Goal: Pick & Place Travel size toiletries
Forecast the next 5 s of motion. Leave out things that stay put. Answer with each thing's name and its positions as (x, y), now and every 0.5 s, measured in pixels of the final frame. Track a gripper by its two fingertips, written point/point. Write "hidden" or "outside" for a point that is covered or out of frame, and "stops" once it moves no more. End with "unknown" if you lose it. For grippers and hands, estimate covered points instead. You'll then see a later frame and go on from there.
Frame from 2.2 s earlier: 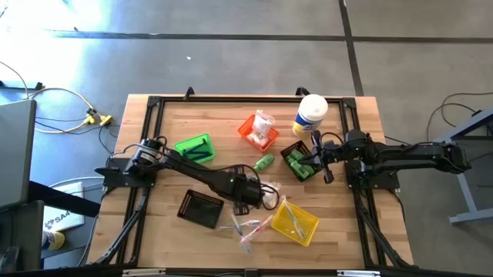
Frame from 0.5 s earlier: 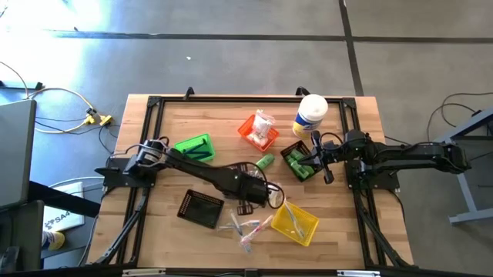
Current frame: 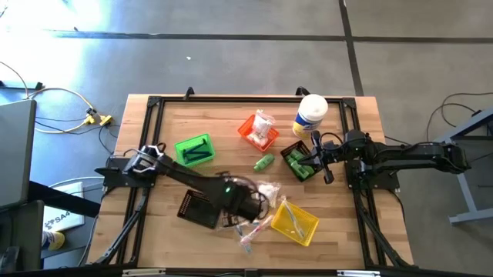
black item in crinkled clear bag: hidden (219, 196) (209, 197) (202, 204) (201, 207) (200, 210) stops
robot's left gripper: (227, 197)/(227, 197) (213, 203)/(213, 203) (205, 207)/(205, 207) (198, 215)/(198, 215) (199, 215)/(200, 217) (199, 211)/(201, 218) (214, 191)/(217, 197) (227, 179)/(230, 185) (244, 164)/(245, 171) (239, 168)/(240, 175) (224, 165)/(225, 171)
robot's right gripper: (298, 162)/(298, 162) (298, 161)/(298, 161) (298, 161)/(298, 160) (298, 158)/(298, 157) (298, 156)/(298, 156) (298, 156)/(298, 156) (298, 156)/(298, 156) (298, 156)/(298, 156) (298, 156)/(298, 156) (297, 157)/(297, 157) (296, 152)/(296, 152)

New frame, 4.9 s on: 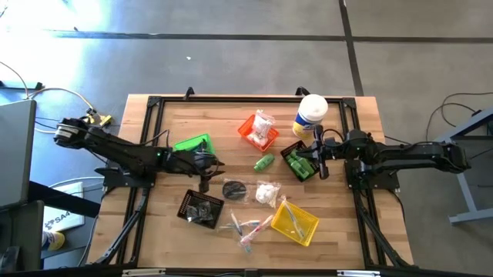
small green bottle: (264, 162) (264, 162) (264, 162) (264, 162) (264, 162) (264, 162) (264, 162) (264, 162) hidden hidden (267, 175)
robot's left gripper: (226, 165)/(227, 172) (218, 164)/(218, 171) (208, 164)/(208, 170) stops
robot's right gripper: (296, 154)/(296, 153) (295, 145)/(295, 144) (291, 146)/(291, 146) (275, 149)/(275, 149) (265, 160)/(265, 160) (264, 165)/(264, 165) (262, 167)/(260, 160) (260, 162)/(260, 161) (260, 160)/(260, 160) (265, 161)/(265, 161) (264, 162)/(264, 162)

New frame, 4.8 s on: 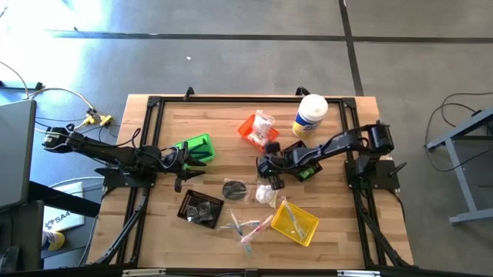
small green bottle: (267, 174) (267, 177) (267, 177) (267, 177) (267, 177) (267, 177) (268, 175) (273, 160) (289, 148) (296, 146) (300, 148)
robot's right gripper: (266, 168)/(266, 168) (262, 166)/(262, 166) (267, 179)/(265, 168) (268, 178)/(265, 165) (269, 181)/(266, 169) (269, 181)/(267, 171) (269, 179)/(267, 172) (274, 166)/(273, 159) (291, 152)/(293, 144) (299, 154)/(303, 148) (298, 154)/(304, 145)

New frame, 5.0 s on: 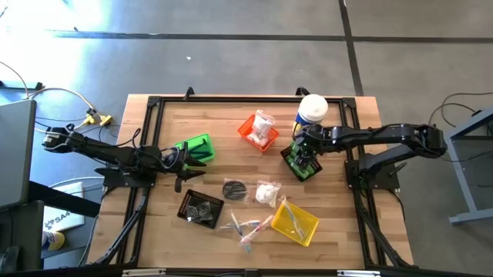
robot's left gripper: (207, 166)/(206, 172) (207, 166)/(206, 172) (207, 166)/(206, 173) (207, 166)/(206, 173) (207, 166)/(206, 173) (207, 166)/(206, 172) (207, 166)/(206, 172) (207, 157)/(207, 163) (207, 155)/(208, 161) (227, 160)/(228, 166) (239, 171)/(240, 177)
robot's right gripper: (298, 154)/(304, 145) (294, 151)/(297, 143) (281, 146)/(282, 141) (276, 155)/(276, 152) (272, 165)/(272, 162) (273, 165)/(272, 162) (290, 158)/(290, 157) (302, 154)/(302, 153) (308, 149)/(308, 149) stops

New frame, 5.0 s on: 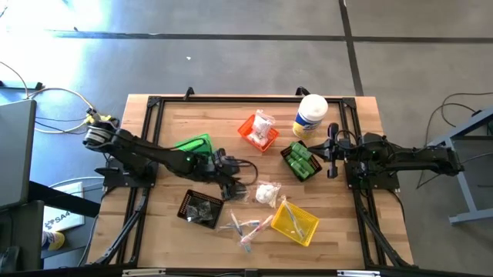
robot's left gripper: (239, 171)/(240, 177) (247, 180)/(249, 187) (255, 195)/(258, 201) (243, 196)/(246, 202) (246, 196)/(249, 202) (245, 194)/(249, 202) (245, 191)/(250, 203) (241, 190)/(246, 202) (240, 192)/(245, 203) (241, 195)/(244, 200) (244, 198)/(244, 198)

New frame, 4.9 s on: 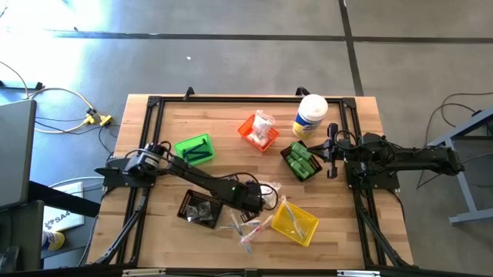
robot's left gripper: (243, 198)/(244, 198) (245, 199)/(245, 199) (243, 194)/(243, 194) (237, 195)/(237, 195) (214, 217)/(214, 217) (214, 216)/(214, 216) (212, 211)/(213, 212) (211, 202)/(215, 208) (225, 199)/(228, 205) (242, 205)/(245, 212) (258, 216)/(262, 222)

